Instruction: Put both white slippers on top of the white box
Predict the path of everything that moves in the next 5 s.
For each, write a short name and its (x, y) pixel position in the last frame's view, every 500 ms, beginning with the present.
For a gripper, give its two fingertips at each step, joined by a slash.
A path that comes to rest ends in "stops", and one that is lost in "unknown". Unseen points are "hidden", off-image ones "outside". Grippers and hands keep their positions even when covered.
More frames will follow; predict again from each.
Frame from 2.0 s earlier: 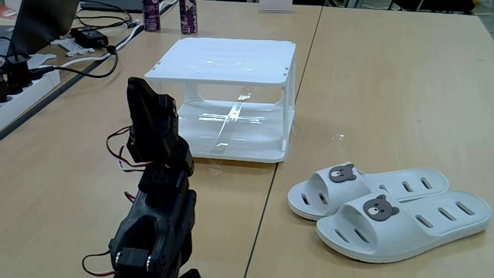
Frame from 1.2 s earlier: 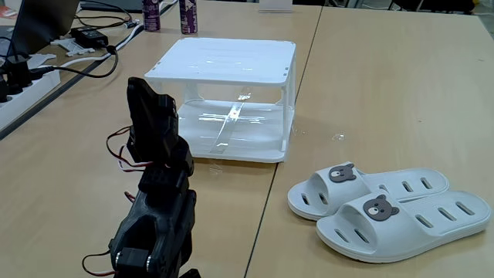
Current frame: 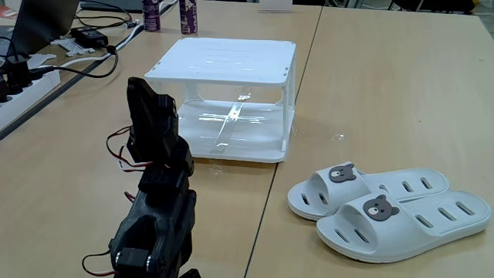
white slipper with bear: (366, 191) (366, 191) (366, 191) (366, 191) (366, 191) (366, 191) (366, 191) (367, 191) (373, 174) (388, 91) (355, 11)
gripper: (133, 84)/(133, 84) (164, 37)/(164, 37) (216, 105)/(216, 105) (228, 146)/(228, 146) (294, 186)/(294, 187) (303, 175)/(299, 188) (324, 168)/(321, 180) (356, 163)/(353, 175) (357, 162)/(357, 163) (379, 50)/(379, 52) outside

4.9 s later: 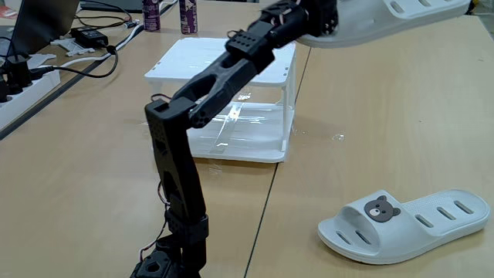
white slipper with bear: (378, 13) (256, 3) (147, 4) (163, 19) (178, 39) (186, 50) stops
gripper: outside outside outside outside (180, 25)/(180, 26) (180, 25)/(178, 39) (181, 27)/(177, 48) (178, 20)/(174, 43) (171, 15)/(168, 40) outside (228, 123)/(228, 123)

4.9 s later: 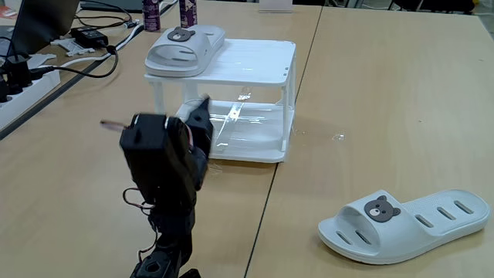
white slipper with bear: (401, 227) (401, 227) (401, 227) (401, 227) (403, 226) (412, 214) (428, 186) (444, 157) (389, 118) (317, 76) (244, 35)
gripper: (212, 100)/(212, 101) (271, 157)/(271, 157) (327, 215)/(327, 215) (338, 205)/(335, 214) (360, 196)/(358, 204) (401, 197)/(398, 206) (405, 188)/(402, 196) (432, 149)/(432, 150) (431, 17)/(431, 18) outside outside

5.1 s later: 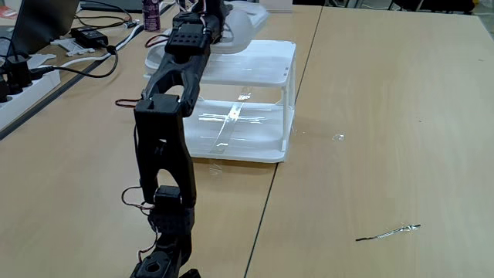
white slipper with bear: (229, 26) (238, 36) (243, 38) (244, 45) (243, 52) stops
gripper: (222, 1)/(222, 2) (231, 16)/(231, 17) (237, 14)/(237, 15) (243, 29)/(243, 29) (243, 34)/(243, 36) (244, 36)/(240, 51) (240, 33)/(235, 54) (213, 16)/(208, 39) outside outside (145, 61)/(145, 61)

